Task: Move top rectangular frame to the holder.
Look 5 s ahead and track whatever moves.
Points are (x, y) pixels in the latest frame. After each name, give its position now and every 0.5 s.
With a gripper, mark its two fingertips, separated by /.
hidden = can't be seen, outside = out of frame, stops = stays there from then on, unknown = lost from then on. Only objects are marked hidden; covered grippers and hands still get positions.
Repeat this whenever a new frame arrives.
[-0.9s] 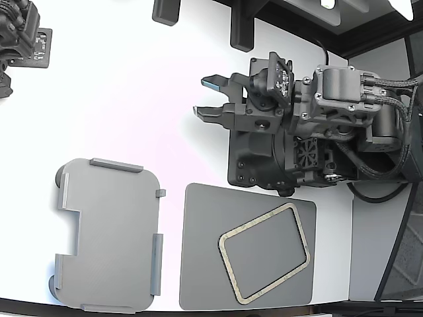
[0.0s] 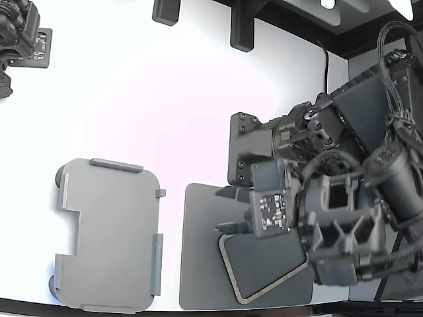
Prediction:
beige rectangular frame: (266, 252) (266, 252) (266, 252) (266, 252) (266, 252) (267, 254) (255, 258) (174, 256) (120, 246) (112, 236) (111, 237)
right gripper: (215, 228)/(215, 193) (258, 258)/(255, 232) (255, 247)/(249, 223) (248, 242)/(241, 219) (245, 238)/(237, 220) (243, 229)/(240, 223) (239, 229)/(237, 225) (189, 227)/(188, 227) (155, 220)/(156, 223) (148, 212)/(149, 215) (146, 213)/(148, 216)

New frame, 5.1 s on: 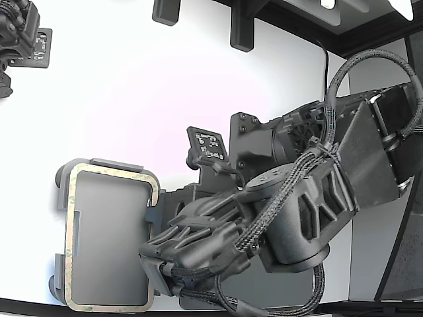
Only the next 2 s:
right gripper: (146, 213)/(148, 217) (148, 211)/(150, 215) (148, 211)/(150, 216) (162, 176)/(160, 187) (187, 116)/(177, 137)

